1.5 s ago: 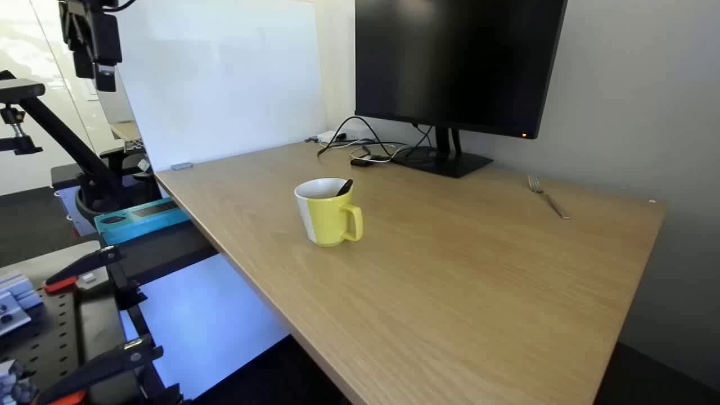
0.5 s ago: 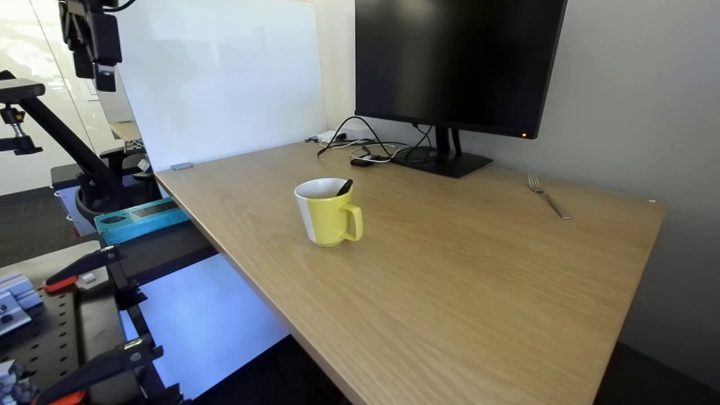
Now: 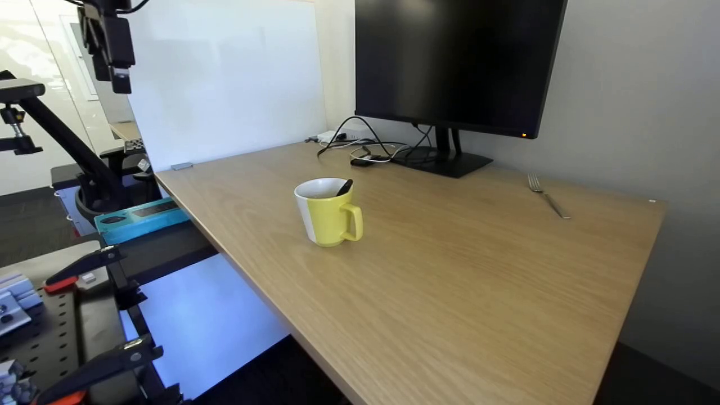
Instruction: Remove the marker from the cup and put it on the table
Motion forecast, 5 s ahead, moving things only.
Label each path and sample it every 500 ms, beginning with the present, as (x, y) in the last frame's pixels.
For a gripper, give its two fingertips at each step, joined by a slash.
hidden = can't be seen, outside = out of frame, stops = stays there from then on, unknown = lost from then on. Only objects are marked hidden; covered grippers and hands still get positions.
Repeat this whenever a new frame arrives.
gripper: (124, 92)/(106, 81) (170, 107)/(167, 98) (194, 118)/(206, 112) (217, 131)/(237, 125) (241, 146)/(264, 141) (262, 149)/(286, 144) (288, 161)/(309, 154) (292, 163)/(313, 155) stops

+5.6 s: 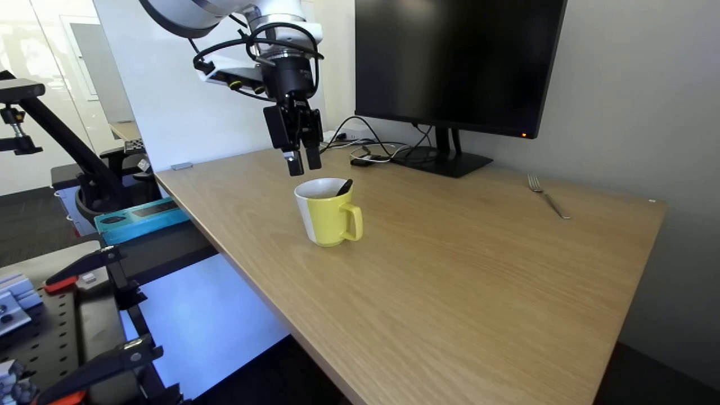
white marker with black cap: (332, 208) (332, 208) (332, 208) (332, 208) (332, 208) (332, 208) (335, 210) (339, 210) (340, 206) (336, 187) (322, 159)
gripper: (299, 174)/(315, 169) (318, 170)/(332, 166) (326, 177)/(337, 172) (326, 184)/(335, 180) (322, 196)/(331, 192) (321, 203)/(330, 198) (335, 208)/(344, 203) (342, 206)/(345, 205) (344, 204)/(347, 203) (343, 182)/(346, 181) (325, 152)/(329, 152)

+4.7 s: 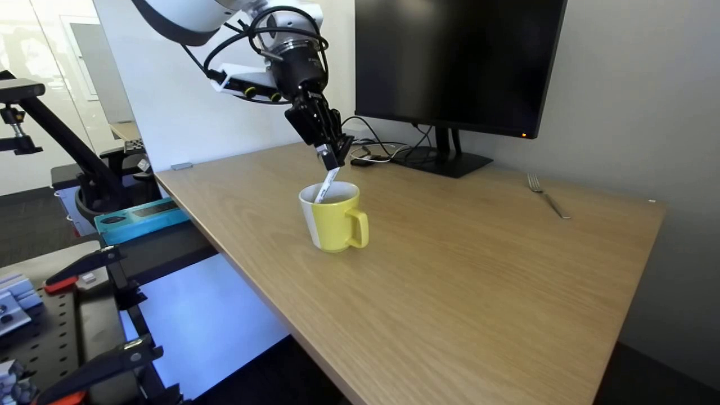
white marker with black cap: (332, 173) (313, 146) (286, 137) (259, 129) (258, 133) (276, 154) (280, 172) (282, 190) (282, 200) (288, 207) (292, 214)
gripper: (335, 168)/(338, 167) (316, 140)/(320, 140) (288, 125)/(290, 125) (267, 124)/(266, 124) (267, 129)/(265, 129) (285, 151)/(283, 151) (292, 172)/(289, 172) (292, 187)/(289, 187) (292, 198)/(290, 197) (294, 200)/(290, 200) (300, 197)/(288, 195)

